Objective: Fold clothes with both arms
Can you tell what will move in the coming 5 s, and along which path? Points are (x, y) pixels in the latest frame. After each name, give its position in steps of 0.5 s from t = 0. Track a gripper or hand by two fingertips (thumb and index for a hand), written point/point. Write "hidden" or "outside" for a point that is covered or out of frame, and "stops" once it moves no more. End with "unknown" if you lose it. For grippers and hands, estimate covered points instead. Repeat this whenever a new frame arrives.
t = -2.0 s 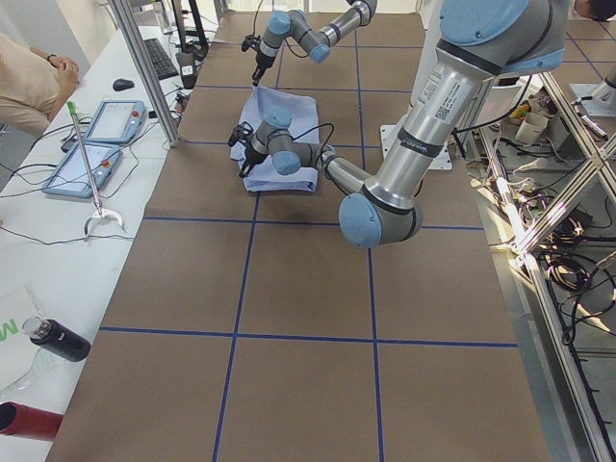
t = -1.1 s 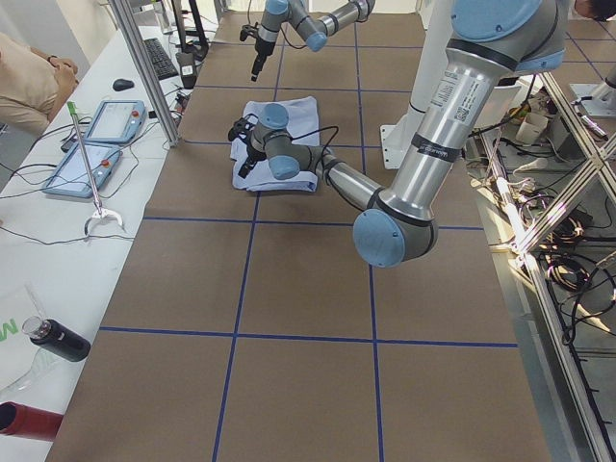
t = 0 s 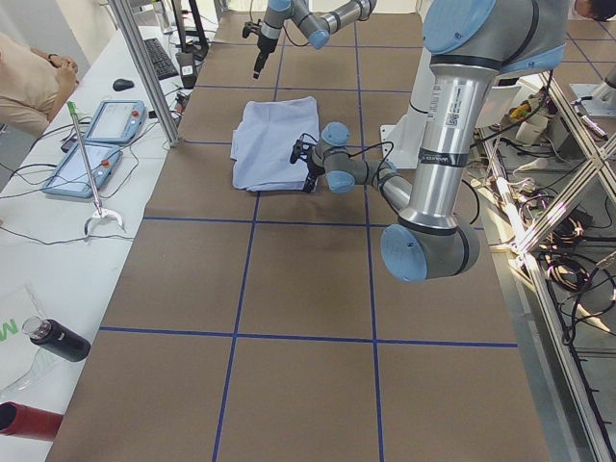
light blue shirt: (276, 145) (276, 145) (271, 152) (265, 160) (259, 167) (246, 167) stops
robot's left gripper: (304, 191)/(311, 172) (310, 191)/(314, 176) (313, 183)/(313, 183) (282, 196)/(282, 196) (216, 209)/(216, 209) (187, 188)/(187, 188) (174, 184)/(181, 176) (195, 170)/(210, 154) (268, 167)/(274, 146) (311, 182)/(306, 162) (315, 190)/(310, 174)
robot's right gripper: (256, 79)/(261, 69) (256, 79)/(261, 69) (256, 79)/(261, 69) (257, 80)/(262, 70) (258, 81)/(263, 72) (260, 84)/(264, 74) (261, 87)/(266, 78) (269, 96)/(277, 89) (284, 100)/(294, 94) stops

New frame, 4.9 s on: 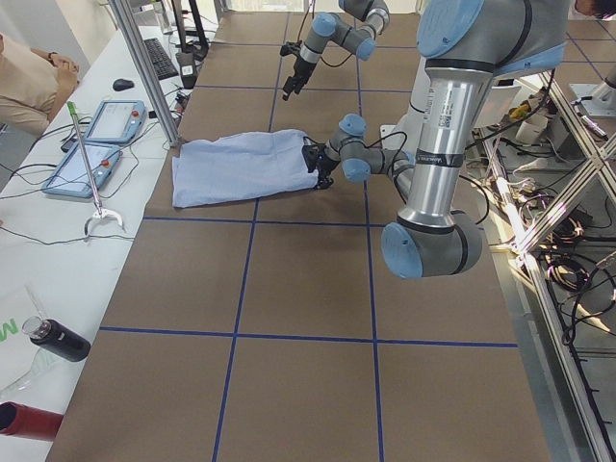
human hand on the right: (72, 68)/(79, 72) (69, 66)/(75, 70) (69, 65)/(75, 69) (70, 65)/(75, 69) (71, 65)/(77, 69) (73, 65)/(79, 69) (74, 65)/(81, 68) (75, 64)/(84, 65) (75, 64)/(84, 64) stops
robot's right gripper: (285, 101)/(296, 95) (285, 101)/(295, 95) (285, 101)/(296, 95) (285, 101)/(296, 95) (291, 107)/(301, 101) (295, 119)/(307, 115) (294, 131)/(306, 126) (290, 137)/(303, 132) (289, 141)/(301, 136) (289, 142)/(300, 137) (293, 142)/(295, 141)

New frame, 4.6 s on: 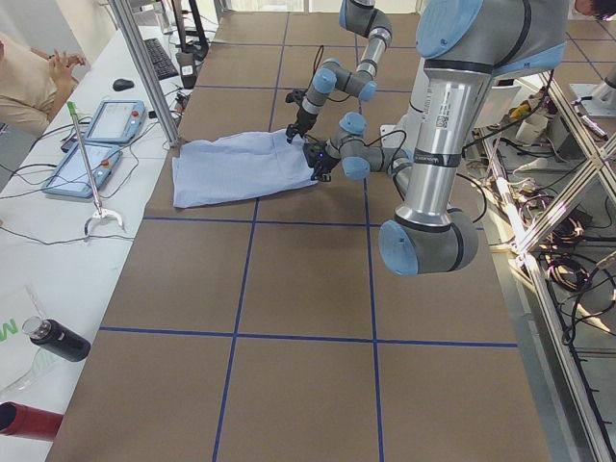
light blue shirt: (245, 168) (251, 164) (257, 159) (282, 149) (310, 138) (305, 141) (301, 145) (297, 147) (294, 146) stops
human hand on the left: (51, 64)/(56, 51) (51, 65)/(55, 52) (50, 65)/(55, 53) (50, 65)/(54, 53) (50, 66)/(53, 53) (51, 66)/(54, 54) (51, 67)/(56, 54) (53, 67)/(58, 55) (56, 67)/(63, 56) (59, 67)/(68, 57) (62, 70)/(70, 61)
robot's left gripper: (313, 179)/(313, 179) (313, 178)/(313, 178) (317, 160)/(317, 159) (337, 123)/(337, 123) (349, 109)/(349, 109) (320, 125)/(320, 125) (297, 135)/(297, 135) (281, 153)/(281, 153) (277, 158)/(277, 158) (277, 158)/(277, 158) (266, 160)/(269, 147)
robot's right gripper: (289, 142)/(300, 138) (294, 142)/(294, 141) (300, 127)/(301, 127) (334, 96)/(334, 96) (340, 80)/(340, 80) (321, 95)/(322, 94) (303, 106)/(304, 106) (290, 114)/(290, 113) (281, 118)/(281, 118) (274, 118)/(275, 117) (264, 111)/(272, 104)

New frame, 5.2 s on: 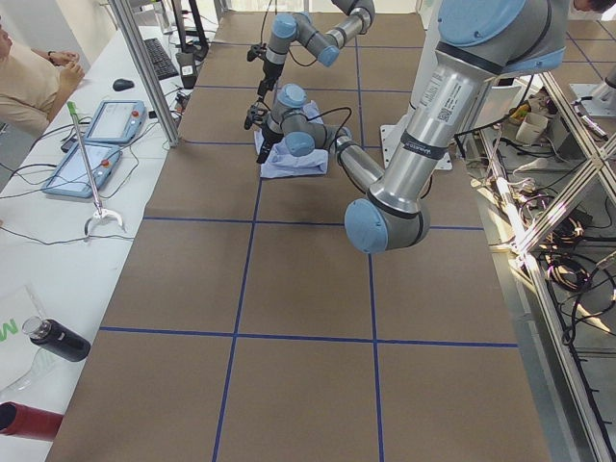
human hand on the left: (63, 70)/(71, 63) (61, 70)/(66, 63) (60, 71)/(66, 65) (43, 67)/(50, 58) (9, 58)/(14, 43) (3, 57)/(7, 43) (3, 56)/(7, 42) (9, 54)/(14, 39) (11, 52)/(16, 37) (9, 53)/(12, 37) (7, 53)/(9, 37)
human hand on the right: (70, 61)/(78, 60) (68, 63)/(75, 65) (68, 64)/(75, 68) (67, 66)/(75, 71) stops
robot's left gripper: (259, 162)/(265, 146) (240, 188)/(255, 171) (222, 241)/(245, 224) (230, 284)/(250, 261) (244, 319)/(260, 290) (265, 340)/(276, 306) (264, 337)/(276, 303) (263, 340)/(276, 306) (268, 344)/(280, 310) (271, 333)/(282, 299) (271, 331)/(282, 297)
robot's right gripper: (262, 102)/(270, 92) (275, 58)/(278, 46) (295, 16)/(293, 6) (324, 8)/outside stops

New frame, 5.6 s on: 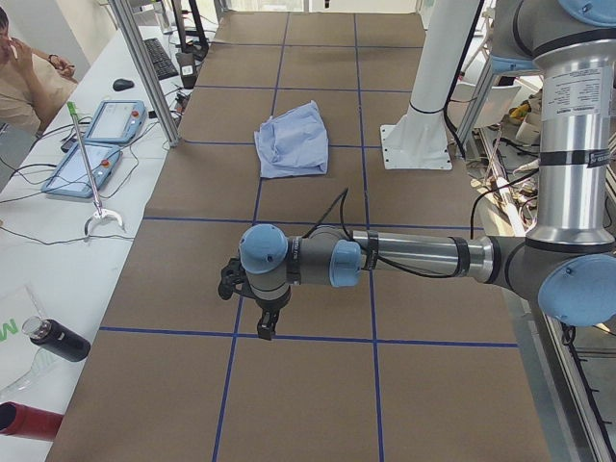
human hand on the left: (9, 54)/(11, 38) (9, 54)/(11, 39) (9, 54)/(11, 39) (16, 59)/(19, 47) (31, 71)/(38, 63) (49, 88)/(58, 86) (55, 94)/(65, 93) stops

